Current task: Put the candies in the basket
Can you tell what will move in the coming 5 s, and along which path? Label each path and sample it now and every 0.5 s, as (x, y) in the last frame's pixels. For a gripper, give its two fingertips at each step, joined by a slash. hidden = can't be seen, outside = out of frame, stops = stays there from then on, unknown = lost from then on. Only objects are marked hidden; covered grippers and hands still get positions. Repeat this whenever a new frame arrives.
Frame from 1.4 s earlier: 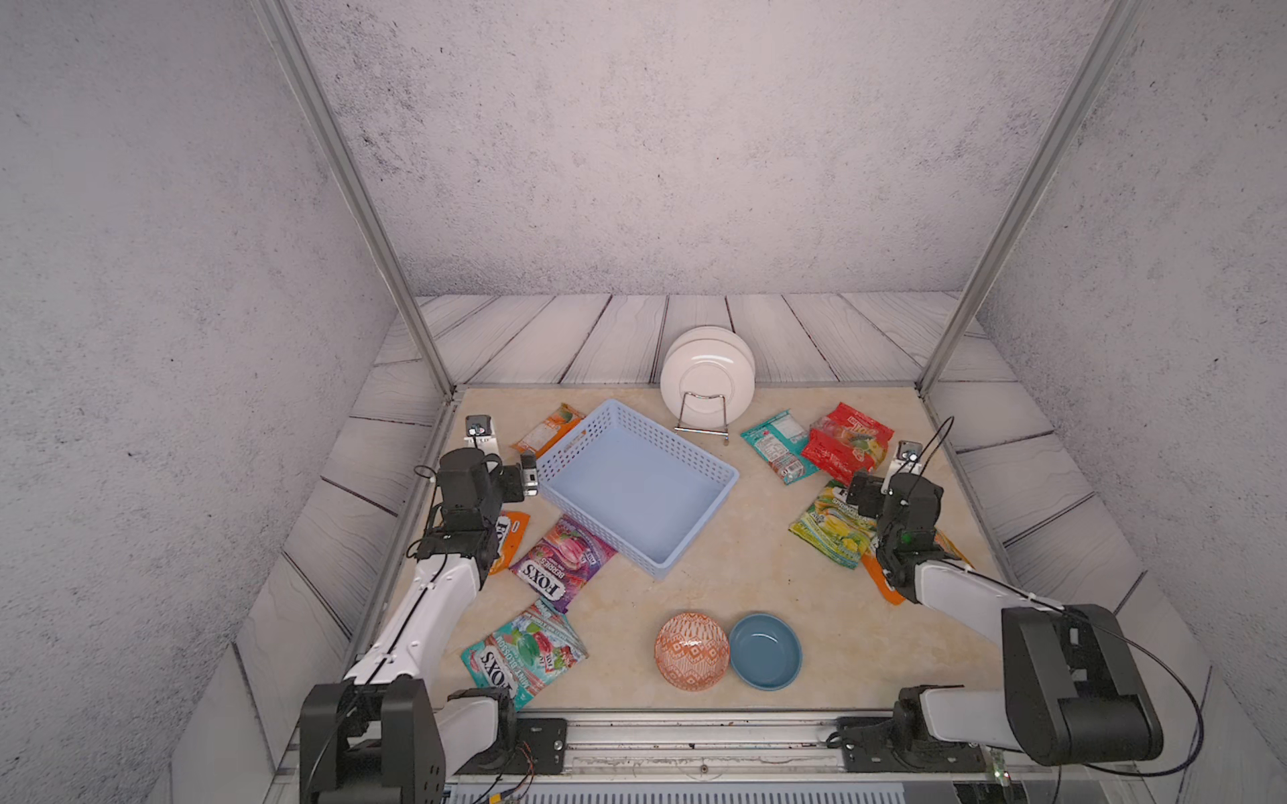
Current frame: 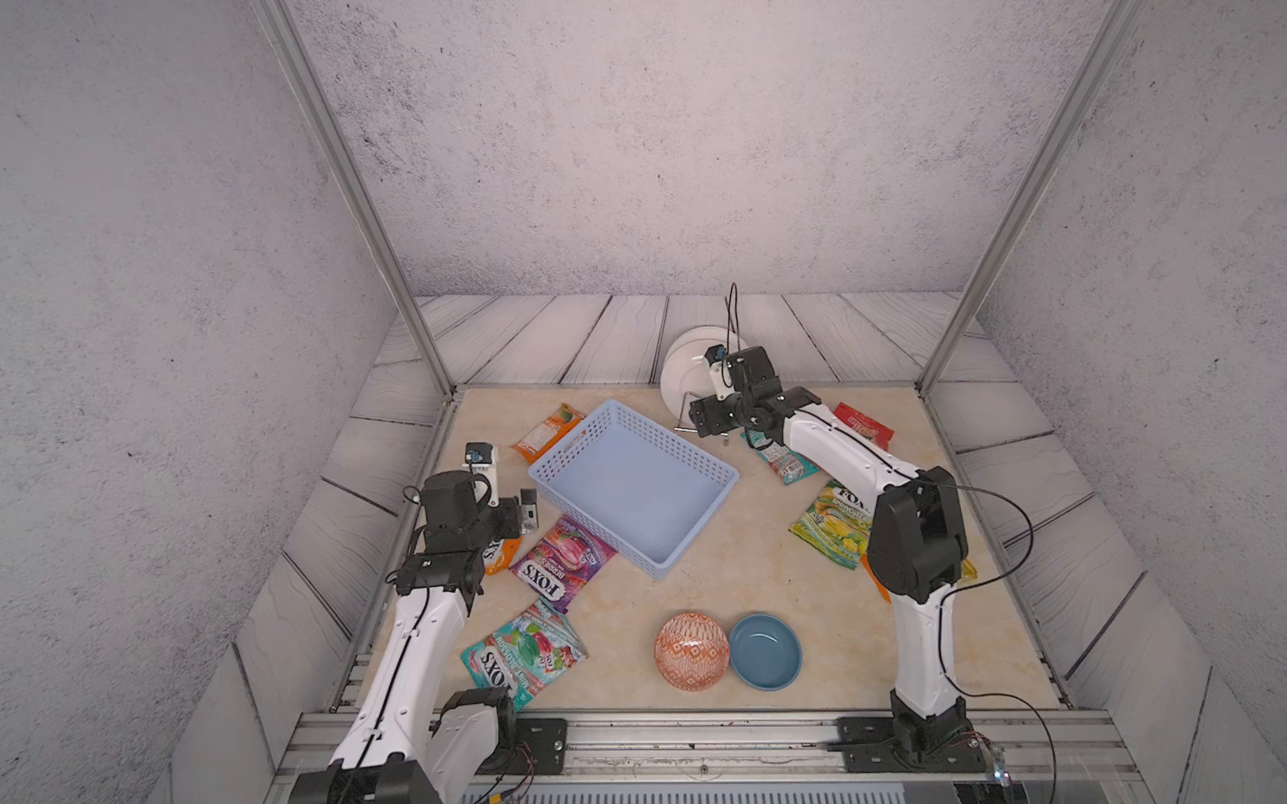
light blue plastic basket: (633, 484) (633, 484) (633, 484) (633, 484) (641, 474) (672, 486) (696, 488) (702, 503) stops
robot's right gripper: (691, 415)/(728, 402) (665, 433)/(695, 419) (667, 445)/(684, 436) (676, 452)/(683, 448) (691, 447)/(693, 446) (729, 474)/(731, 474) (756, 490)/(759, 490) (761, 509)/(764, 509) (760, 519)/(773, 520) (761, 504)/(789, 503) (785, 513)/(833, 509)

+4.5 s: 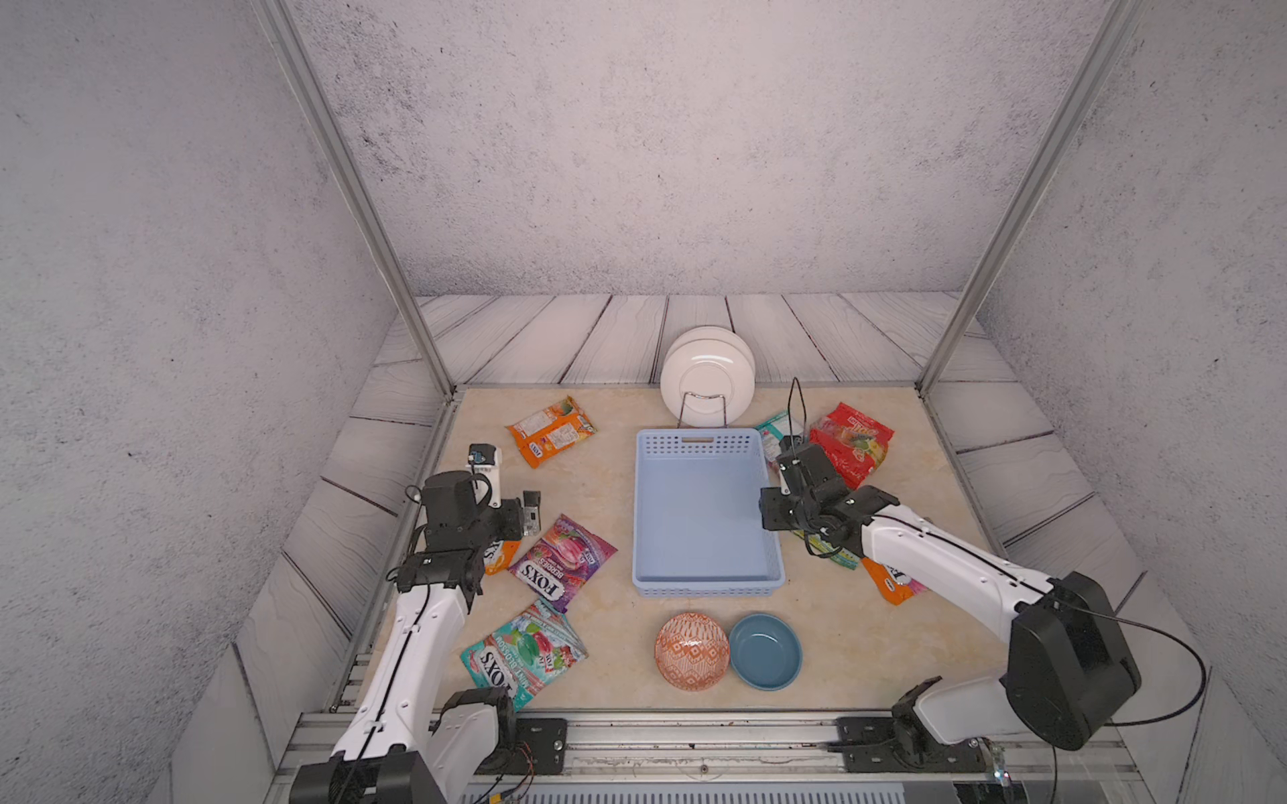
purple Fox's candy bag: (563, 561) (563, 561) (563, 561) (563, 561) (563, 561) (564, 561) (566, 559) (569, 542) (576, 500) (623, 474) (677, 502)
robot's left gripper: (484, 495)/(538, 495) (489, 501)/(542, 500) (490, 502)/(542, 502) (509, 518)/(555, 522) (523, 526)/(559, 530) (530, 541)/(556, 544) (546, 547)/(551, 547) (554, 524)/(555, 524) (563, 485)/(564, 486) (615, 450)/(616, 451) (675, 484)/(675, 485)
robot's right gripper: (761, 504)/(789, 503) (785, 513)/(833, 509) (808, 521)/(861, 518) (810, 519)/(864, 514) (809, 519)/(863, 514) (808, 519)/(861, 513) (807, 519)/(860, 513) (809, 520)/(862, 514) (812, 518)/(867, 513) stops

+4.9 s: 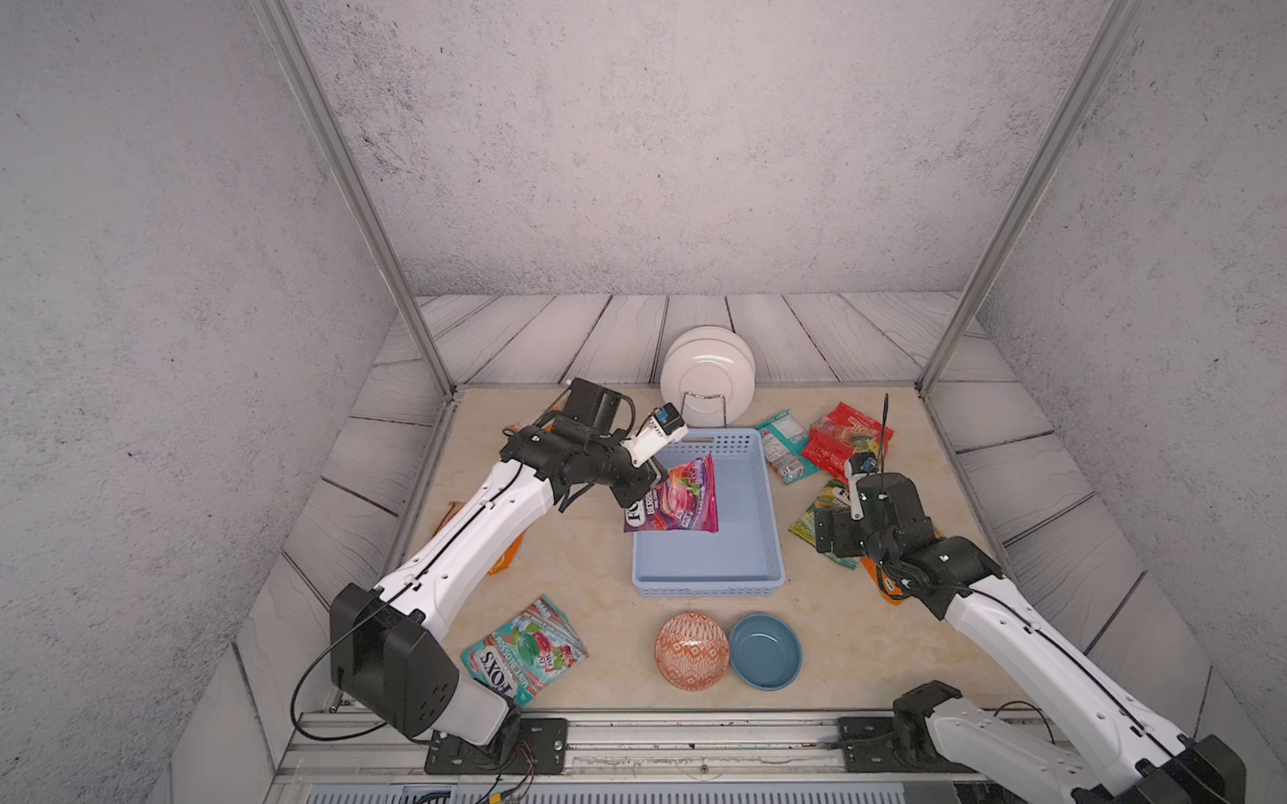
purple Fox's candy bag: (672, 496) (698, 523) (698, 546) stops
robot's left gripper: (665, 475)/(666, 477) (697, 503)/(698, 504) (700, 526)/(701, 527) (699, 544)/(700, 545) (687, 529)/(705, 551) (679, 506)/(703, 540) (624, 469)/(661, 505) (564, 457)/(609, 482) (535, 460)/(584, 476) stops
robot's right gripper: (818, 517)/(873, 513) (818, 517)/(874, 513) (817, 518)/(872, 514) (816, 519)/(871, 514) (816, 519)/(871, 515) (816, 523)/(871, 518) (820, 523)/(874, 519) (833, 509)/(882, 517) (850, 512)/(887, 529) (856, 521)/(881, 536) (858, 523)/(877, 535)

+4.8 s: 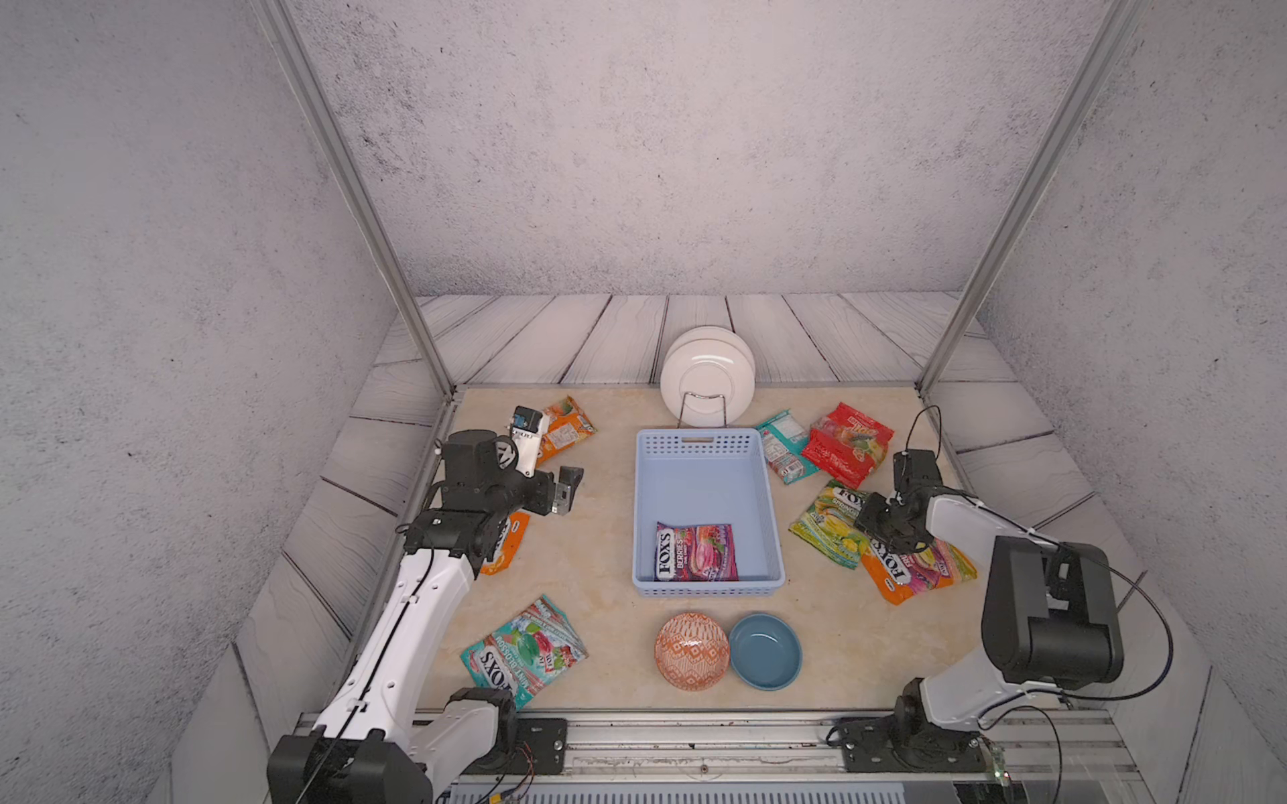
green Fox's candy bag: (843, 523) (838, 520) (831, 520) (841, 516) (843, 489) (809, 457) (757, 444) (712, 460) (695, 477) stops
robot's right gripper: (858, 523)/(880, 538) (861, 523)/(867, 526) (860, 523)/(861, 524) (863, 503)/(863, 504) (858, 478)/(859, 478) (820, 442)/(821, 441) (766, 431)/(767, 430) (712, 445)/(712, 444) (687, 468)/(687, 467) (682, 471)/(682, 465) (682, 478)/(688, 448)

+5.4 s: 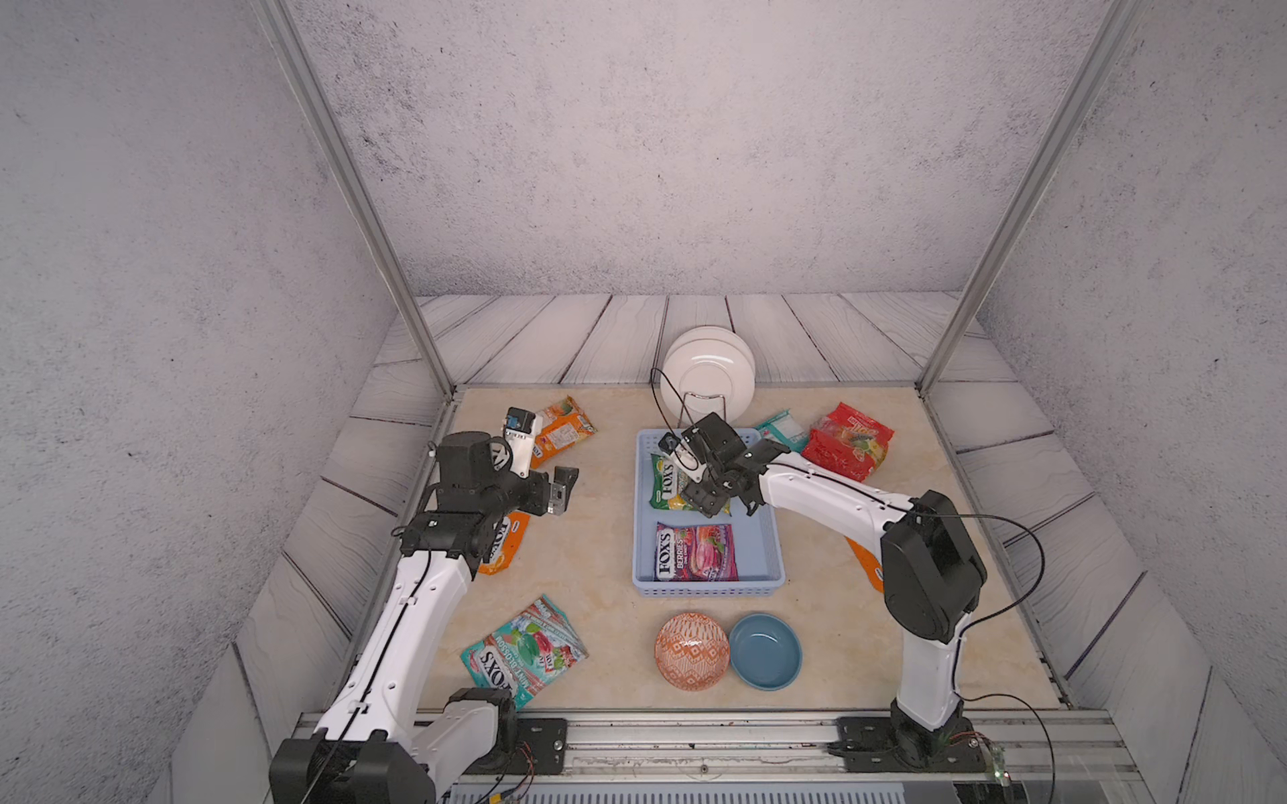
robot's left gripper: (526, 459)/(576, 472) (525, 459)/(575, 471) (524, 459)/(574, 471) (525, 459)/(575, 472) (529, 463)/(577, 482) (529, 476)/(576, 499) (534, 515)/(574, 546) (523, 562)/(555, 600) (507, 598)/(531, 636) (504, 609)/(521, 642) (504, 620)/(517, 645)
robot's right gripper: (692, 497)/(713, 469) (701, 510)/(725, 489) (704, 513)/(725, 495) (701, 510)/(722, 493) (719, 496)/(747, 476) (757, 504)/(794, 481) (785, 513)/(833, 486) (802, 515)/(852, 487) (805, 514)/(856, 486) stops

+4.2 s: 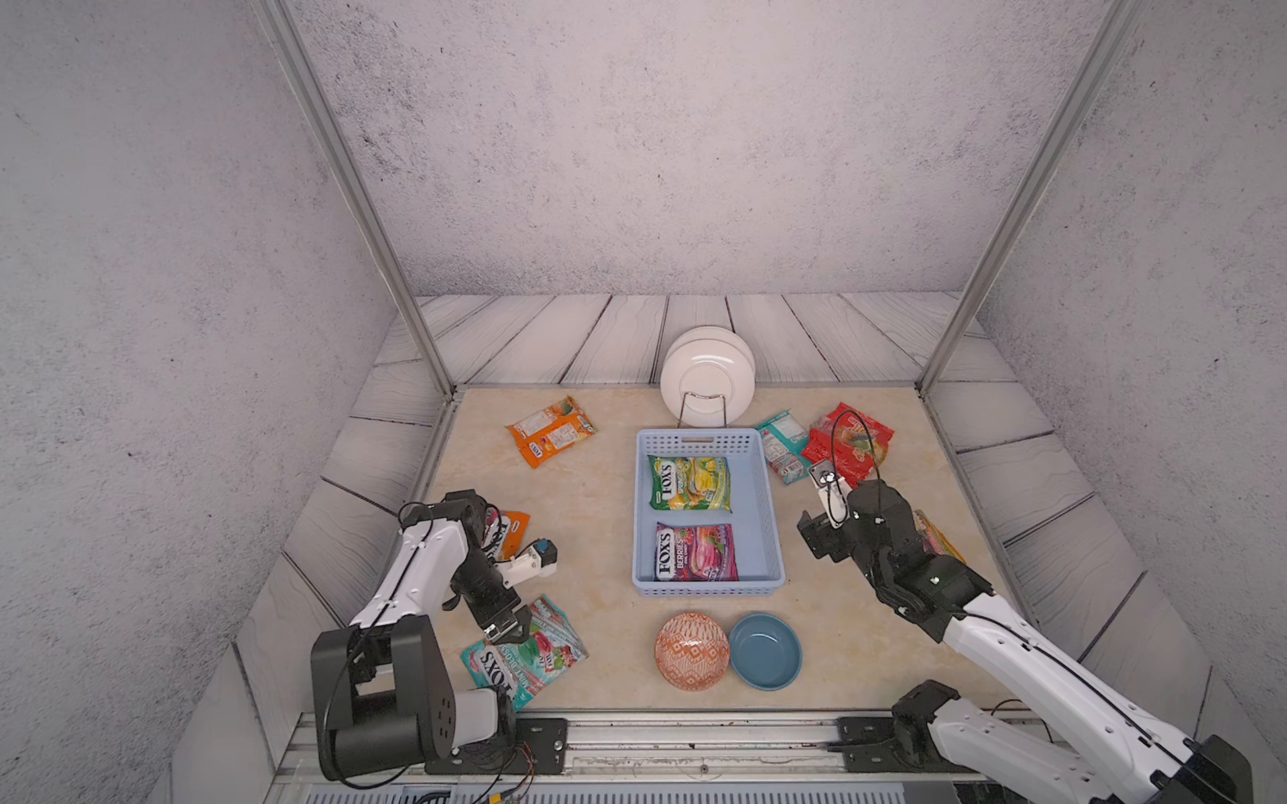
teal Fox's candy bag: (525, 651) (524, 650) (523, 648) (524, 636) (532, 578) (579, 534) (636, 517) (668, 528) (694, 539) stops
robot's left gripper: (504, 605)/(525, 640) (505, 617)/(521, 647) (508, 629)/(512, 640) (506, 614)/(507, 615) (518, 564)/(518, 565) (556, 517)/(556, 518) (623, 497)/(623, 498) (676, 503)/(676, 504) (689, 519)/(689, 520) (684, 539)/(684, 540) (690, 520)/(688, 553)

